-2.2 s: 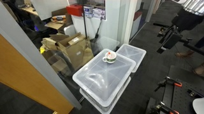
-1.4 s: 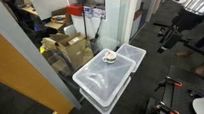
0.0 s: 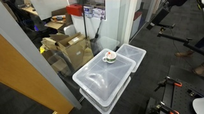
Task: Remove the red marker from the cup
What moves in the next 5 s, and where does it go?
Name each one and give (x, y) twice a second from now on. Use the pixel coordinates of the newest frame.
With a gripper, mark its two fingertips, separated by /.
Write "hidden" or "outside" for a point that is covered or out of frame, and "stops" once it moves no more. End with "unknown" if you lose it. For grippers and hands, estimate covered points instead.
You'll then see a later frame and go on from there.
gripper: (152, 20)/(147, 28) (151, 20)/(147, 27) (147, 14)/(142, 21) (142, 14)/(137, 20) (136, 17)/(130, 22) (131, 24)/(125, 28) (127, 29)/(121, 33) (126, 34)/(120, 38) (125, 37)/(120, 40) (125, 38)/(119, 41) (122, 41)/(117, 45)

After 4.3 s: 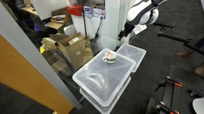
gripper: (125, 37)/(120, 40) (123, 40)/(118, 43) (121, 43)/(115, 46) (119, 46)/(114, 49) (117, 48)/(112, 51) (115, 50)/(110, 53) (114, 52)/(109, 55) (113, 53)/(108, 56) (112, 53)/(107, 56) (111, 54)/(107, 56) (110, 55)/(108, 56)

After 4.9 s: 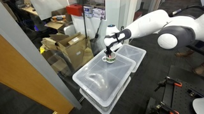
red and white marker: (110, 56) (110, 56) (110, 56) (110, 56) (113, 54) (113, 54) (111, 55) (110, 58) (109, 62) (109, 64) (108, 65)
gripper: (110, 55)/(108, 56) (109, 56)/(108, 56) (108, 54)/(107, 55) (109, 53)/(108, 54) (112, 51)/(111, 52) (113, 49)/(112, 50) (110, 51)/(109, 52) (108, 56)/(107, 57) (107, 59)/(107, 60) (106, 63)/(106, 64) (105, 64)/(105, 66)

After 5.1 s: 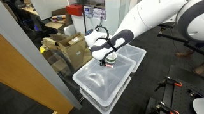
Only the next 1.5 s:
red and white marker: (108, 66) (106, 71) stops
gripper: (105, 64)/(105, 66) (104, 63)/(104, 68) (102, 59)/(101, 67) (102, 55)/(98, 62)

